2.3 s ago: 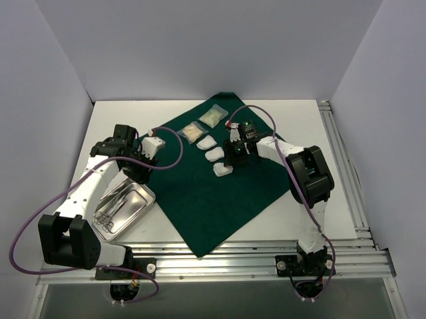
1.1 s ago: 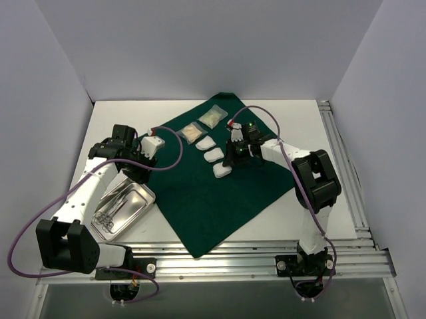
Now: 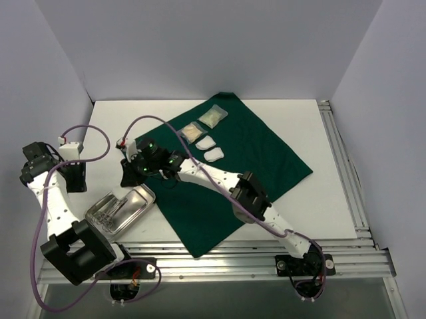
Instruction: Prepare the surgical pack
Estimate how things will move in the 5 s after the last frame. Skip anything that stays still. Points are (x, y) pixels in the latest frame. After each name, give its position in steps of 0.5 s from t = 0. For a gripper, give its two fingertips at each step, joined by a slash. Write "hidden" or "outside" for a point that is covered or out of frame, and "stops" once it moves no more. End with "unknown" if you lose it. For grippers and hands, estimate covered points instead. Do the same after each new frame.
white gauze pad: (122, 191) (122, 190) (124, 191) (126, 193) (127, 194) (128, 194) stops
robot's left gripper: (77, 188)/(87, 188) (81, 189)/(90, 189) (81, 189)/(91, 189) (83, 189)/(92, 189) (83, 188)/(92, 189) (83, 188)/(92, 188) (83, 188)/(93, 188) (86, 188)/(95, 189) (106, 185)/(113, 186) (132, 191)/(139, 196) (133, 194)/(138, 200)
robot's right gripper: (122, 185)/(123, 183) (124, 189)/(125, 187) (127, 187)/(128, 185) (129, 190)/(130, 188) (129, 191)/(131, 189) (132, 189)/(133, 188) (132, 189)/(134, 187) (130, 190)/(136, 183) (130, 184)/(137, 177) (181, 167)/(189, 164) (196, 167)/(205, 164)

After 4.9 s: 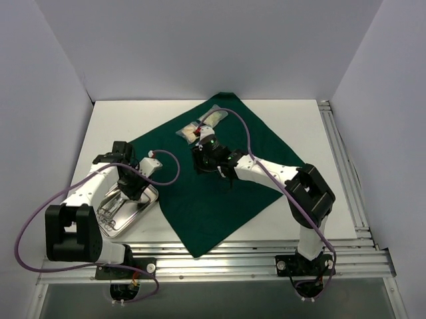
white gauze pad: hidden hidden hidden hidden hidden (214, 156) (214, 156) (213, 156) (212, 156) (207, 153) (198, 143)
robot's left gripper: (134, 193)/(139, 199) (134, 189)/(139, 196) (134, 187)/(140, 192) (135, 185)/(142, 188) (133, 179)/(141, 184) (130, 180)/(139, 185) (130, 180)/(139, 185) (130, 180)/(138, 185) (129, 180)/(137, 185) stops
robot's right gripper: (195, 168)/(203, 165) (199, 166)/(208, 163) (200, 165)/(209, 163) (205, 163)/(214, 160) (218, 140)/(226, 140) (217, 150)/(223, 150) (215, 152)/(221, 151) (215, 153)/(219, 153) (215, 155)/(216, 155) (207, 150)/(209, 150) (197, 133)/(198, 133)

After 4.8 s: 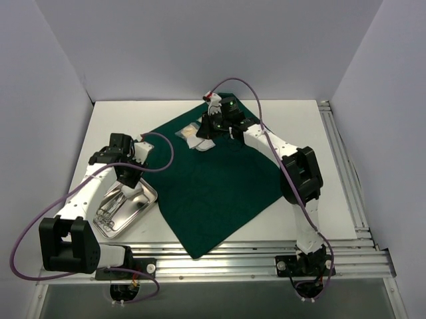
white gauze pad: (196, 141) (203, 147) (204, 144) (204, 144) (204, 144) (204, 144) (204, 144) (204, 145) (203, 146) (184, 139) (131, 194)
white gauze pad: (205, 144) (204, 145) (204, 145) (204, 145) (204, 145) (204, 145) (204, 145) (204, 146) (204, 147) (185, 141) (132, 195)
robot's left gripper: (127, 180)/(136, 184) (126, 179)/(135, 184) (126, 180)/(135, 184) (126, 180)/(135, 185) (126, 180)/(134, 185) (126, 180)/(135, 185) (126, 180)/(135, 185) (126, 180)/(135, 185) (126, 180)/(134, 185) (116, 180)/(126, 183) (87, 184)/(98, 184)
robot's right gripper: (197, 135)/(199, 135) (203, 144)/(205, 143) (206, 141)/(207, 140) (204, 135)/(205, 134) (207, 142)/(208, 142) (207, 141)/(214, 139) (206, 142)/(213, 141) (204, 143)/(209, 142) (205, 144)/(207, 143) (190, 131)/(192, 131) (126, 191)/(128, 190)

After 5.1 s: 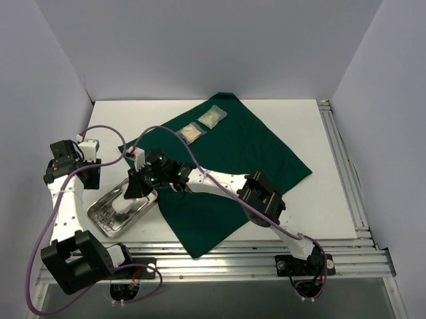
white gauze pad: (123, 203) (136, 198) (136, 200) (135, 201) (136, 201) (136, 200) (138, 199) (138, 198) (138, 198) hidden hidden
white gauze pad: (124, 204) (136, 199) (136, 201) (135, 202) (136, 201) (136, 201) (138, 200) (138, 199) (138, 199) hidden hidden
robot's left gripper: (87, 184)/(98, 185) (90, 185)/(101, 186) (91, 185)/(102, 186) (92, 185)/(103, 186) (97, 186)/(107, 187) (123, 197)/(127, 198) (128, 207)/(132, 208) (131, 204)/(135, 206) (128, 197)/(135, 201) (137, 144)/(150, 154) (190, 129)/(199, 140)
robot's right gripper: (126, 196)/(127, 195) (137, 193)/(138, 191) (137, 196)/(139, 194) (136, 197)/(140, 194) (136, 191)/(141, 186) (150, 176)/(156, 172) (179, 169)/(185, 166) (182, 169)/(188, 167) (191, 162)/(198, 160) (222, 151)/(229, 149) (243, 155)/(250, 154)

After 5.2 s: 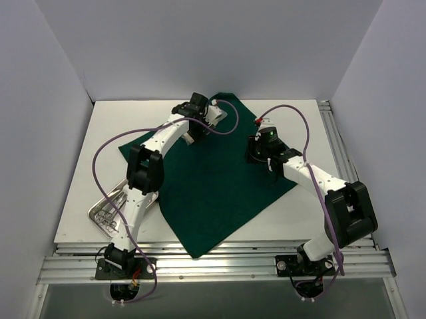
clear packet with beige contents: (190, 133) (190, 133) hidden hidden (117, 214) (117, 213) (114, 213) stops
robot's left gripper: (190, 130)/(199, 140) (192, 138)/(192, 138) (185, 127)/(185, 127) (102, 177)/(102, 177) (109, 209)/(109, 209) (110, 209)/(110, 209) (112, 214)/(112, 214) (106, 211)/(115, 217) (104, 191)/(116, 199) (106, 190)/(119, 196) (108, 189)/(120, 195)
robot's right gripper: (245, 156)/(252, 156) (246, 157)/(253, 157) (246, 157)/(253, 157) (238, 155)/(245, 155) (228, 158)/(235, 157) (230, 159)/(237, 158) (229, 158)/(237, 157) (229, 158)/(237, 157) (223, 128)/(236, 131) (216, 118)/(225, 123) (214, 113)/(220, 118)

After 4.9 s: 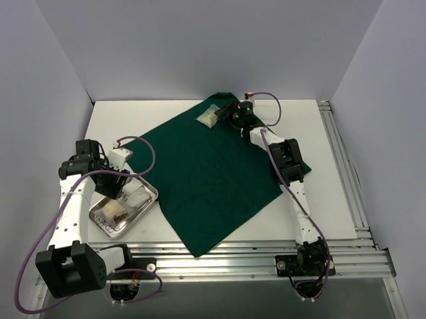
clear packet with pale green contents: (210, 116) (209, 119) (199, 129) (171, 147) (162, 160) (162, 160) (161, 159) (147, 170) (125, 198) (116, 217) (115, 218)
robot's left gripper: (108, 189)/(120, 195) (108, 188)/(120, 194) (108, 184)/(121, 189) (131, 160)/(149, 173) (140, 156)/(156, 168) (150, 159)/(160, 167) (159, 162)/(159, 162) (135, 175)/(135, 175) (108, 215)/(108, 215) (112, 218)/(112, 218) (109, 212)/(116, 225)
robot's right gripper: (215, 114)/(221, 120) (215, 117)/(215, 118) (207, 117)/(208, 118) (174, 147)/(175, 148) (164, 155)/(165, 156) (164, 154)/(165, 155) (164, 154)/(165, 154) (177, 153)/(186, 155) (190, 152)/(200, 153) (188, 152)/(199, 153) (187, 153)/(197, 154)

